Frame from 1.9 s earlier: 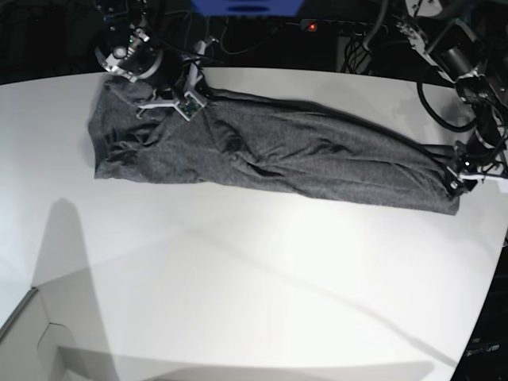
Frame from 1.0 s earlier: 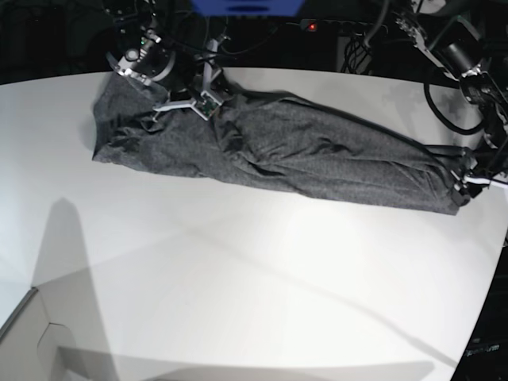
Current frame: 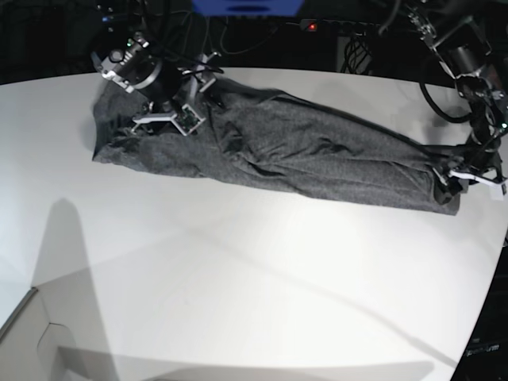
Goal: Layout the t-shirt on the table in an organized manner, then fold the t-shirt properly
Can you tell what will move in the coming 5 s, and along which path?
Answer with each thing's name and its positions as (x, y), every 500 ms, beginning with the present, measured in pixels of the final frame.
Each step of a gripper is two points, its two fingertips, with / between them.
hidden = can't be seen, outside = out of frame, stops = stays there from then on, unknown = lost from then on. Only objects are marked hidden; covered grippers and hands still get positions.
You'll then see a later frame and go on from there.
gray t-shirt: (254, 144) (254, 144) (266, 144) (290, 145) (295, 145) (282, 141) stops
robot's left gripper: (465, 183)/(438, 199) (454, 186)/(443, 191) (464, 188)/(461, 189) (494, 206)/(491, 207) (451, 215)/(447, 216) (345, 189)/(341, 187) (333, 175)/(329, 174) (335, 187)/(314, 179) (371, 197)/(350, 193) (310, 165)/(291, 156) (329, 178)/(310, 168)
robot's right gripper: (220, 108)/(197, 128) (220, 112)/(196, 132) (155, 141)/(127, 155) (161, 126)/(133, 140) (161, 127)/(133, 141) (160, 127)/(132, 140) (161, 127)/(133, 140) (161, 127)/(133, 140) (158, 128)/(130, 141) (159, 130)/(131, 143) (159, 142)/(129, 150)

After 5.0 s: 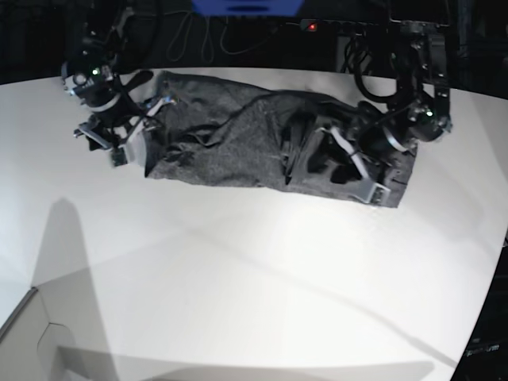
gray t-shirt: (279, 141) (279, 141) (279, 141) (279, 141) (282, 141) (285, 142) (292, 143) (318, 148) (340, 153) (343, 162) (346, 171)
robot's left gripper: (329, 178)/(310, 168) (397, 183)/(377, 180) (403, 176)/(383, 174) (404, 171)/(385, 169) (418, 166)/(399, 164) (450, 155)/(433, 157) (467, 150)/(450, 153) (467, 158)/(450, 161) (458, 175)/(441, 178) (434, 178)/(416, 180) (418, 168)/(400, 168)
robot's right gripper: (159, 142)/(129, 150) (161, 135)/(132, 140) (171, 132)/(143, 135) (170, 134)/(144, 134) (204, 139)/(178, 143) (200, 155)/(196, 156) (194, 161)/(193, 161) (263, 182)/(261, 183) (341, 181)/(340, 183) (345, 214)/(344, 215) (392, 208)/(390, 210)

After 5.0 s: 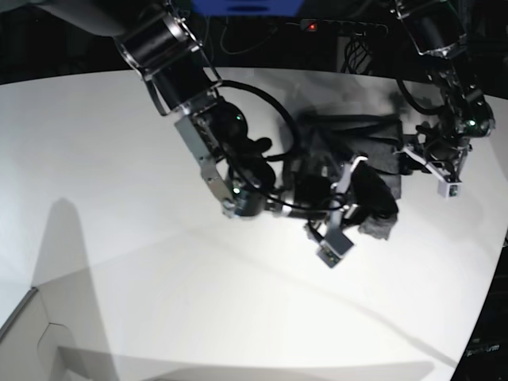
gray t-shirt: (346, 171) (346, 170) (344, 165) (344, 164) (344, 164) (344, 162) (344, 162) (344, 162) (344, 162) (348, 158) (356, 149)
robot's left gripper: (418, 168)/(400, 168) (419, 166)/(401, 166) (419, 166)/(401, 167) (420, 166)/(401, 166) (420, 166)/(402, 166) (422, 166)/(403, 166) (449, 172)/(429, 172) (410, 142)/(391, 143) (370, 153)/(352, 152) (367, 149)/(365, 149) (399, 127)/(398, 127)
robot's right gripper: (392, 208)/(390, 210) (389, 218)/(388, 219) (415, 216)/(393, 232) (388, 207)/(365, 225) (336, 186)/(323, 193) (373, 144)/(361, 153) (362, 155)/(350, 166) (286, 170)/(274, 177) (270, 157)/(257, 163) stops

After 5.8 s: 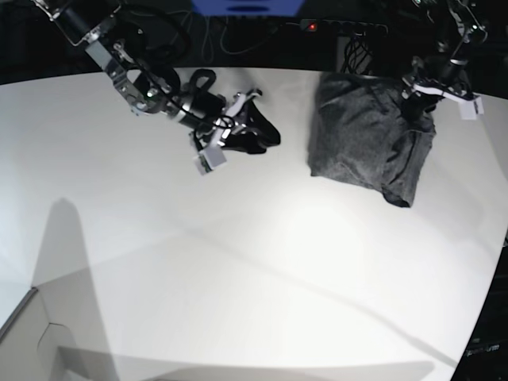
gray t-shirt: (370, 135) (370, 135) (370, 135) (379, 138) (387, 141) (382, 141) (382, 141) (374, 139) (359, 141) (335, 158) (302, 167)
robot's left gripper: (421, 113)/(408, 119) (436, 128)/(422, 135) (429, 135)/(427, 136) (461, 147)/(460, 148) (448, 153)/(447, 154) (465, 138)/(447, 150) (451, 183)/(424, 185) (421, 173)/(394, 172) (390, 190)/(365, 185) (331, 226)/(306, 214) (289, 241)/(265, 224)
robot's right gripper: (277, 140)/(264, 147) (281, 130)/(269, 138) (272, 130)/(260, 138) (272, 130)/(260, 138) (276, 125)/(264, 134) (261, 129)/(249, 137) (255, 120)/(243, 128) (237, 119)/(224, 127) (237, 119)/(224, 127) (194, 127)/(181, 132) (191, 126)/(178, 132)

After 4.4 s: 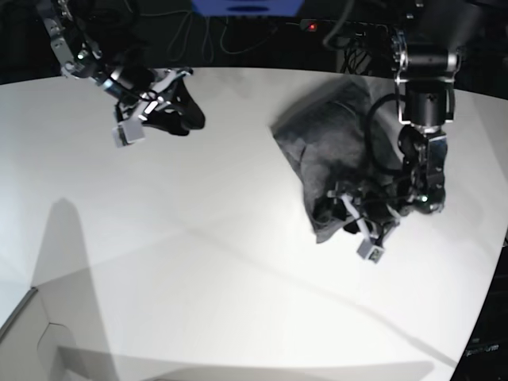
gray t-shirt: (341, 156) (309, 165) (297, 180) (297, 180) (297, 180) (285, 182) (279, 182) stops
robot's left gripper: (342, 220)/(317, 210) (289, 234)/(266, 217) (312, 268)/(287, 252) (364, 239)/(338, 232) (409, 188)/(387, 189) (348, 191)/(337, 189) (338, 217)/(328, 218) (365, 173)/(354, 173) (338, 153)/(327, 153) (338, 141)/(327, 140) (390, 101)/(377, 99)
robot's right gripper: (203, 124)/(190, 130) (191, 126)/(178, 131) (192, 126)/(179, 131) (196, 130)/(183, 135) (202, 162)/(189, 167) (232, 173)/(224, 176) (260, 148)/(252, 151) (193, 167)/(185, 168) (178, 157)/(169, 159) (181, 143)/(173, 145) (130, 112)/(124, 113)

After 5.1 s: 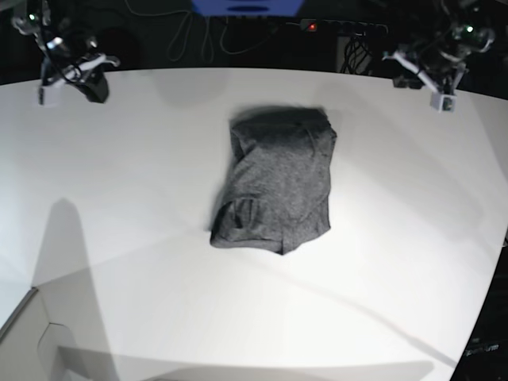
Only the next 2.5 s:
robot's left gripper: (407, 86)/(394, 84) (433, 24)/(433, 24) (356, 8)/(356, 8) (351, 35)/(351, 35) (346, 51)/(346, 51) unknown
robot's right gripper: (106, 99)/(105, 99) (96, 42)/(95, 42) (154, 21)/(153, 21) (157, 14)/(156, 14) (124, 22)/(123, 22) unknown

